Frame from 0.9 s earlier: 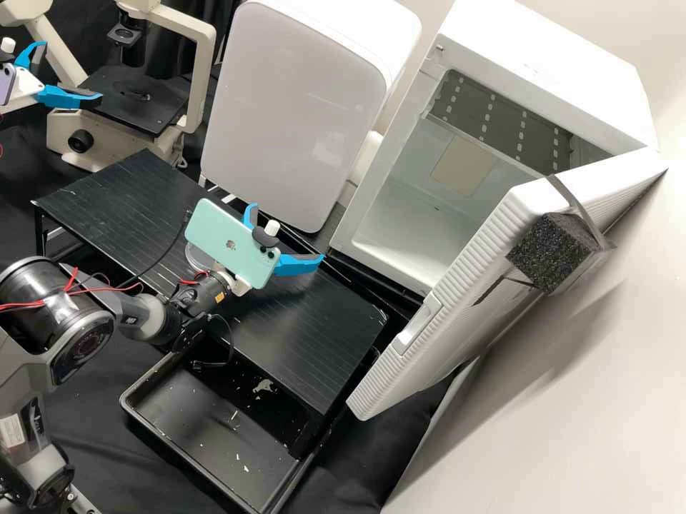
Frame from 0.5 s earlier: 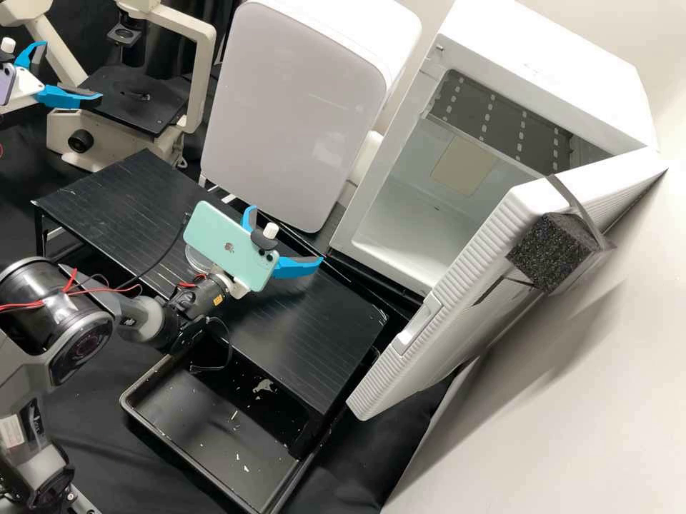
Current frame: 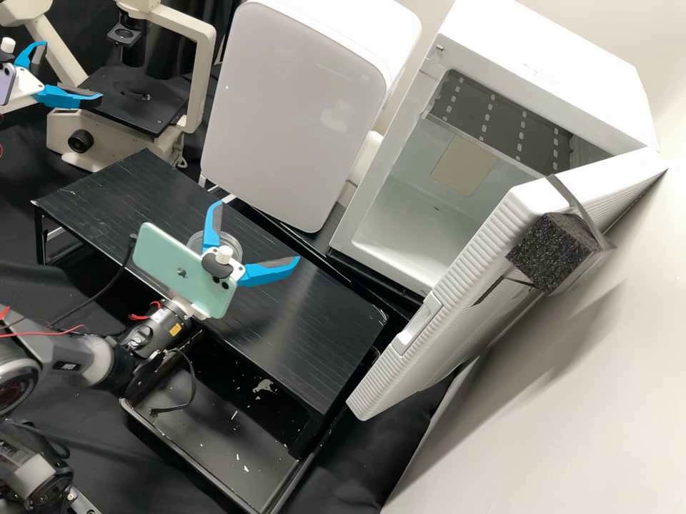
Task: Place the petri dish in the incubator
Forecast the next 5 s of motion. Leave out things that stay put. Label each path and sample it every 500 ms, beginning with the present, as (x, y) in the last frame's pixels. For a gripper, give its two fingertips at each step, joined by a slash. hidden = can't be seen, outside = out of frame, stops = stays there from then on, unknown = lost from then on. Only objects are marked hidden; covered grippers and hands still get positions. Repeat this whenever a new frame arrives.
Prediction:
clear petri dish: (213, 253) (213, 253) (213, 253) (214, 253) (217, 253) (224, 254) (252, 259) (310, 273) (397, 286) (407, 260) (420, 263)
right blue gripper: (222, 200)/(299, 257) (165, 207)/(252, 247) (174, 218)/(257, 259) (182, 225)/(260, 264) (189, 226)/(257, 259) (201, 227)/(261, 257) (232, 230)/(288, 265) (295, 243)/(345, 285) (386, 252)/(427, 305) (396, 231)/(441, 275) (417, 234)/(451, 277)

